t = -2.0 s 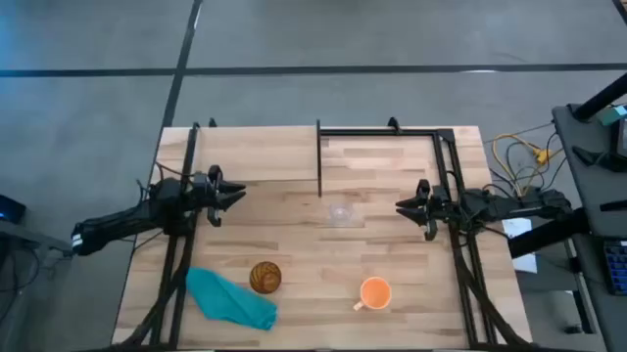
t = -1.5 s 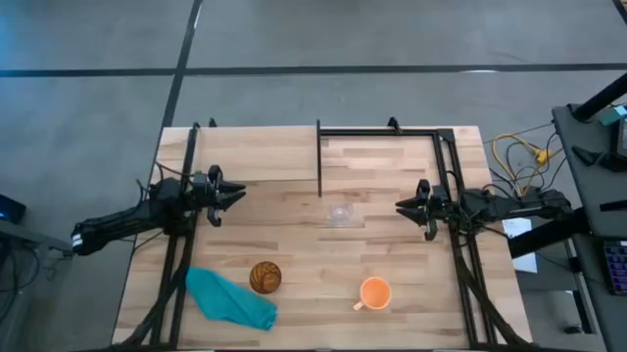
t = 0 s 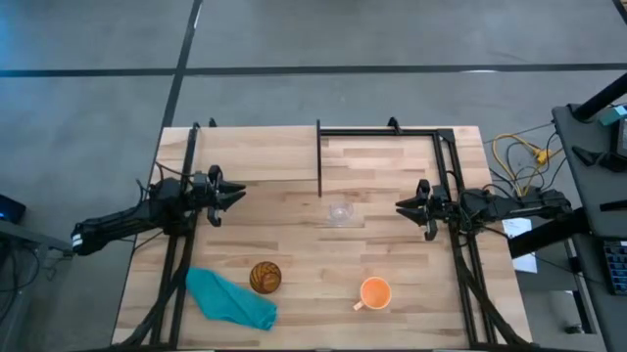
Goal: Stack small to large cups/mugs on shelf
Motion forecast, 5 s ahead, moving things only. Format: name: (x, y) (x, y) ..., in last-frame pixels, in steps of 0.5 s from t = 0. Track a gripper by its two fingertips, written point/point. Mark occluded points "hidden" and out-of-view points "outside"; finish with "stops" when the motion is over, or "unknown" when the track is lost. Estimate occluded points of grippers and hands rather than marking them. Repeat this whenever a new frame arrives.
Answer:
robot's left gripper: (247, 190)/(247, 195) (247, 190)/(247, 195) (247, 188)/(247, 192) (246, 186)/(246, 191) (262, 181)/(262, 186) (303, 192)/(303, 197) (319, 207)/(320, 211) (323, 211)/(325, 216) (324, 215)/(326, 219) (324, 215)/(327, 219) (329, 213)/(332, 217)

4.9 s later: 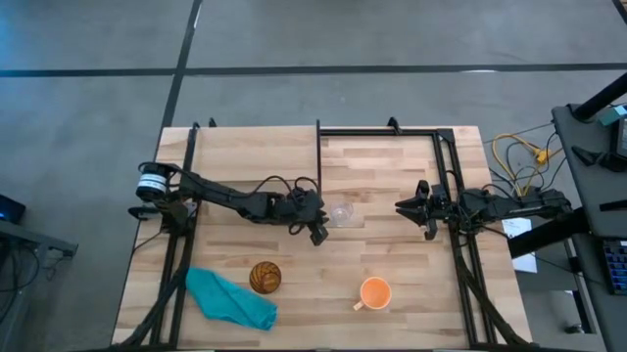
small clear plastic cup: (340, 213) (340, 213) (340, 213) (340, 213) (340, 213) (340, 213) (343, 213) (345, 214) (339, 206) (320, 195) (284, 182)
robot's left gripper: (327, 214)/(330, 218) (328, 214)/(331, 218) (324, 214)/(326, 218) (324, 214)/(326, 218) (327, 213)/(329, 217) (325, 213)/(327, 218) (329, 216)/(331, 218) (330, 216)/(330, 217) (327, 210)/(327, 210) (292, 197)/(293, 198) (251, 184)/(251, 185)

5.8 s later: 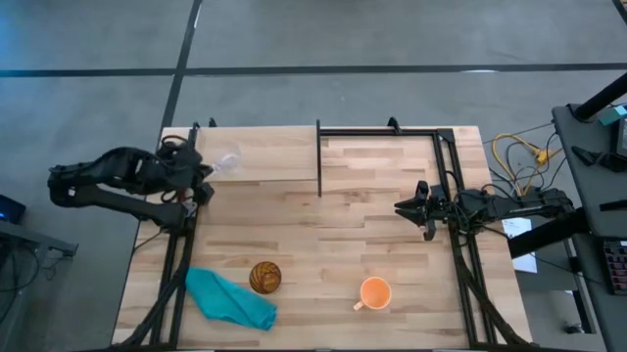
small clear plastic cup: (226, 162) (206, 159) stops
robot's left gripper: (212, 169)/(212, 170) (193, 167)/(194, 167) (195, 169)/(195, 169) (200, 169)/(200, 169) (199, 168)/(199, 169) (198, 170)/(200, 171) (200, 167)/(202, 168) (223, 171)/(225, 173) (259, 187)/(260, 189) (284, 186)/(285, 188) (284, 186)/(285, 188)
robot's right gripper: (395, 210)/(394, 206) (395, 210)/(394, 206) (395, 208)/(394, 204) (395, 208)/(394, 204) (395, 208)/(394, 204) (395, 208)/(394, 204) (395, 208)/(394, 204) (396, 206)/(395, 202) (404, 203)/(403, 198) (400, 207)/(399, 202) (387, 244)/(388, 240)

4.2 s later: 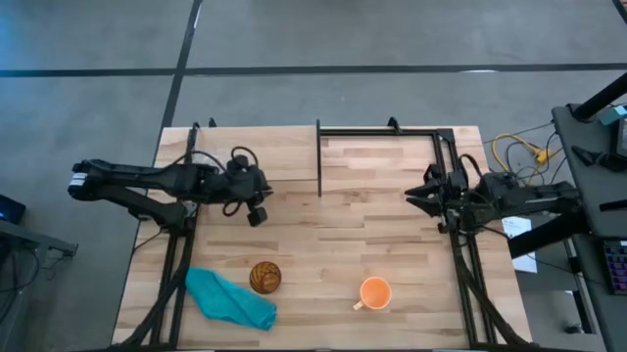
orange mug: (374, 293) (374, 293) (374, 293) (374, 293) (374, 293) (373, 290) (370, 286) (367, 281) (354, 256) (334, 219) (314, 182)
robot's left gripper: (272, 188)/(273, 191) (284, 186)/(285, 188) (283, 186)/(284, 188) (285, 183)/(285, 185) (287, 178)/(288, 181) (288, 178)/(289, 181) (290, 175)/(291, 178) (290, 175)/(291, 178) (284, 173)/(285, 176) (277, 168)/(278, 171) (280, 169)/(281, 172)
robot's right gripper: (406, 198)/(404, 193) (397, 221)/(398, 216) (382, 254)/(383, 251) (387, 292)/(388, 289) (382, 289)/(383, 285) (381, 285)/(383, 282) (380, 280)/(381, 276) (377, 277)/(378, 275) (361, 248)/(361, 248) (341, 183)/(341, 183) (327, 158)/(327, 158)

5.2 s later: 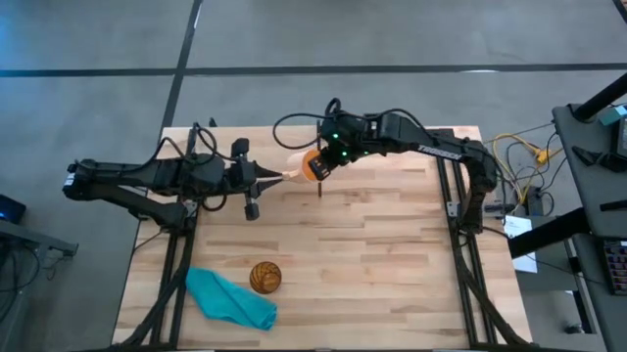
orange mug: (306, 167) (302, 164) (301, 163) (300, 162) (300, 155) (298, 152) stops
robot's left gripper: (281, 174)/(282, 177) (279, 169)/(280, 172) (280, 167)/(280, 171) (280, 165)/(281, 168) (282, 163)/(285, 172) (279, 153)/(283, 162) (279, 151)/(283, 160) (278, 150)/(283, 159) (281, 155)/(282, 158) stops
robot's right gripper: (318, 159)/(318, 159) (308, 151)/(308, 151) (313, 154)/(313, 154) (313, 154)/(313, 154) (313, 147)/(313, 147) (312, 144)/(312, 144) (305, 144)/(305, 144) (306, 142)/(306, 142) (306, 143)/(306, 143) (304, 146)/(305, 145) (301, 144)/(302, 142)

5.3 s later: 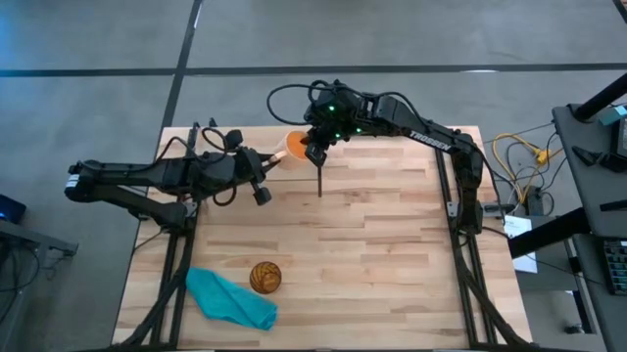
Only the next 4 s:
orange mug: (293, 150) (286, 145) (271, 143) (259, 144) (251, 145) (243, 147) (242, 149) stops
robot's left gripper: (277, 154)/(278, 156) (274, 155)/(275, 157) (259, 155)/(261, 157) (244, 153)/(246, 154) (241, 156)/(243, 157) (240, 162)/(242, 162) (242, 167)/(246, 168) (250, 170)/(253, 172) (252, 172)/(256, 174)

